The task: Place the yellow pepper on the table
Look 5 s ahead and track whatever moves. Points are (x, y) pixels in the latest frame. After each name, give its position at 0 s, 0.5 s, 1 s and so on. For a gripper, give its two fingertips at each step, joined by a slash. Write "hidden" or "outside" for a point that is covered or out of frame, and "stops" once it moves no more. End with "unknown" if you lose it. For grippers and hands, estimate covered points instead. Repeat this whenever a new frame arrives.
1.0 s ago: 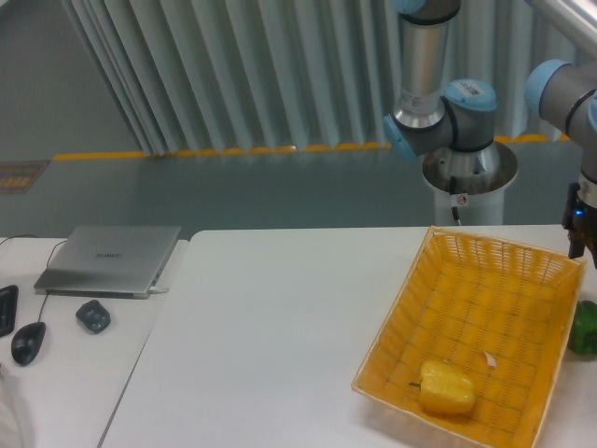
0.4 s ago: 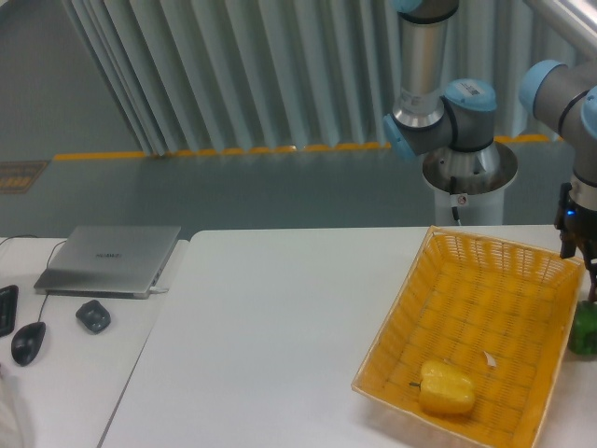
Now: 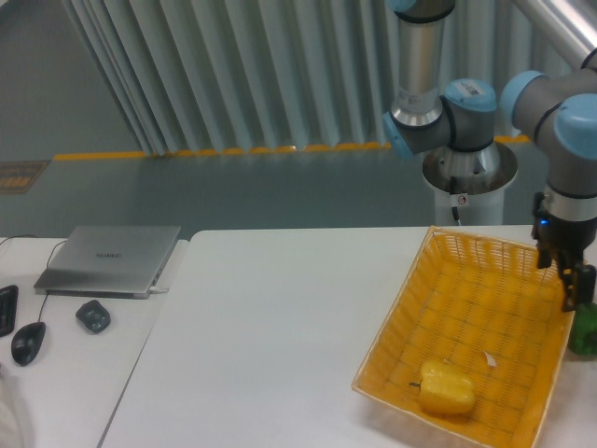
yellow bell pepper: (446, 388) (446, 388) (446, 388) (446, 388) (446, 388) (446, 388) (447, 389) (457, 374) (510, 329) (573, 307) hidden
gripper: (569, 307)/(544, 268) (516, 330)/(503, 290) (482, 371)/(470, 331) (470, 396)/(461, 353) (462, 401)/(455, 359) (459, 406)/(452, 363) (450, 411)/(445, 368) (449, 397)/(446, 369) (510, 339)/(500, 315) outside/(583, 299) outside

